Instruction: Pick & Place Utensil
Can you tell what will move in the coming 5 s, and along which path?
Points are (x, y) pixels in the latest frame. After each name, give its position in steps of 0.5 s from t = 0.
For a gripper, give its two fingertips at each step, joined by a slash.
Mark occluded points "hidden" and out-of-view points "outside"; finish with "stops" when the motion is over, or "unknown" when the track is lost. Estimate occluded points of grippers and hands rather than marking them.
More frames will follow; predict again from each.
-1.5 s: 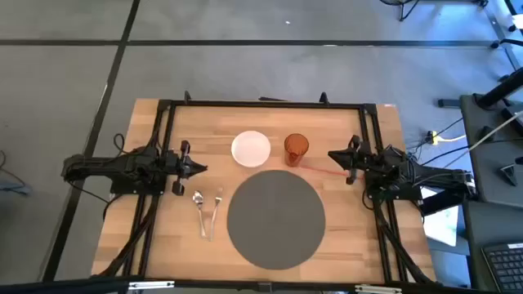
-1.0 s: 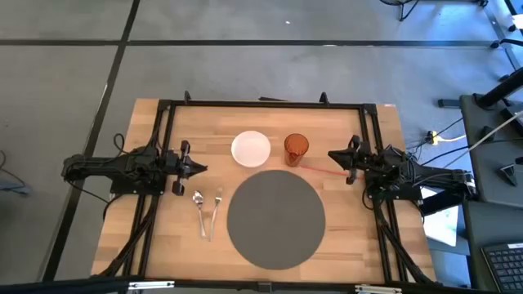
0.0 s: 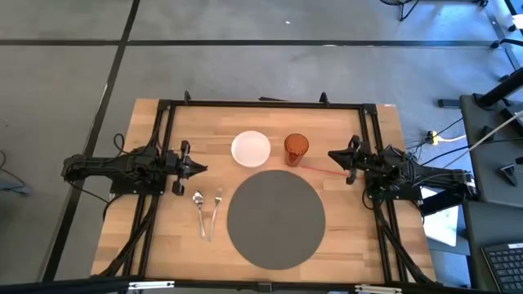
robot's left gripper: (207, 169)/(207, 169) (207, 169)/(207, 169) (207, 169)/(207, 169) (207, 164)/(207, 165) (208, 153)/(208, 153) (208, 153)/(208, 153) (208, 158)/(208, 158) (207, 150)/(207, 150) stops

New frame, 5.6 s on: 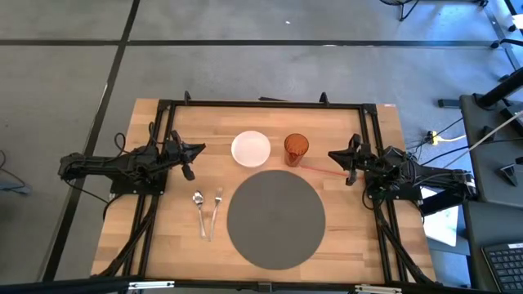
white bowl: (251, 149) (251, 149) (251, 149) (251, 149) (251, 149) (251, 148) (250, 146) (251, 144) (260, 169) (272, 193) (275, 203)
robot's left gripper: (206, 146)/(206, 146) (207, 151)/(207, 151) (225, 153)/(225, 153) (246, 159)/(246, 159) (256, 165)/(256, 170) (253, 163)/(254, 173) (253, 163)/(253, 166) (255, 162)/(255, 162) (262, 194)/(262, 194) (275, 216)/(275, 216) (275, 231)/(275, 231)

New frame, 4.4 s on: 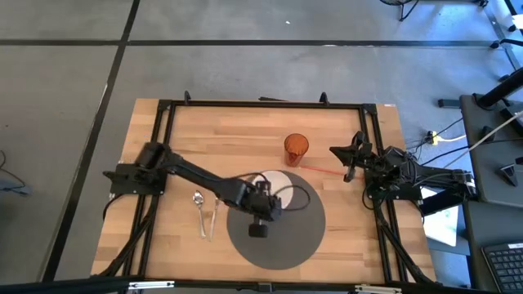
white bowl: (271, 191) (275, 201) (278, 211) stops
robot's left gripper: (272, 213)/(272, 213) (276, 228)/(276, 229) (274, 235)/(274, 236) (275, 235)/(273, 243) (262, 215)/(260, 222) (221, 199)/(221, 199) (212, 210)/(212, 210) (201, 213)/(202, 213) (200, 214)/(201, 214) (196, 212)/(204, 214) (198, 210)/(204, 212)

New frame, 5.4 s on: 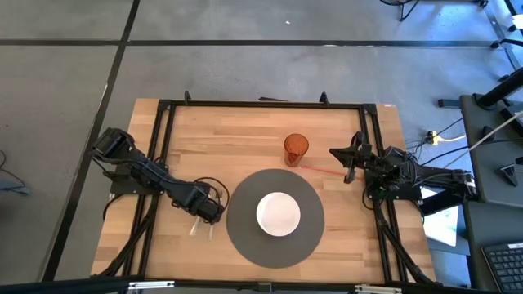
metal spoon: (200, 212) (204, 203) (225, 184) (261, 186) (273, 193) (273, 197) (273, 200) (275, 206) stops
robot's left gripper: (201, 210)/(201, 211) (199, 204)/(199, 205) (228, 183)/(228, 183) (269, 180)/(269, 181) (280, 196)/(280, 196) (280, 197)/(280, 197) (276, 202)/(276, 202) (274, 207)/(272, 208) (273, 190)/(270, 191) (238, 187)/(238, 187) (223, 214)/(223, 215)

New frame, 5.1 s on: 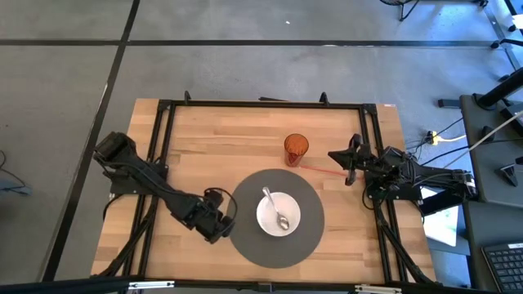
metal fork: hidden (215, 213) (215, 212) (216, 208) (217, 204) (229, 199) (251, 200) (260, 205) (265, 207) (266, 205) (269, 209)
robot's left gripper: (220, 216)/(221, 217) (213, 208)/(220, 212) (214, 208)/(220, 212) (212, 210)/(217, 212) (214, 205)/(214, 205) (239, 191)/(239, 191) (267, 194)/(267, 195) (268, 201)/(268, 201) (270, 209)/(270, 210) (270, 208)/(269, 208) (270, 205)/(268, 207)

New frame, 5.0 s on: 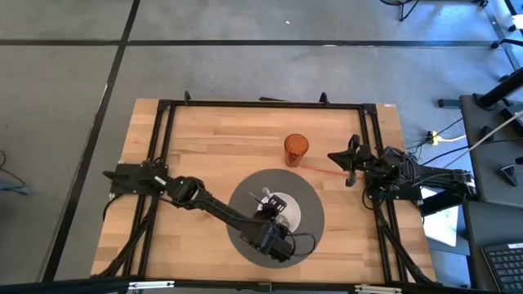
robot's left gripper: (270, 205)/(268, 207) (248, 181)/(248, 181) (248, 204)/(248, 204) (226, 170)/(226, 170) (217, 161)/(218, 161) (214, 157)/(214, 157) stops
robot's right gripper: (328, 156)/(328, 155) (328, 156)/(328, 156) (328, 155)/(328, 154) (328, 156)/(328, 155) (327, 163)/(327, 163) (328, 161)/(328, 160) (329, 157)/(329, 157) (332, 161)/(332, 160) (330, 167)/(331, 166) (325, 170)/(327, 161) (322, 170)/(324, 161)

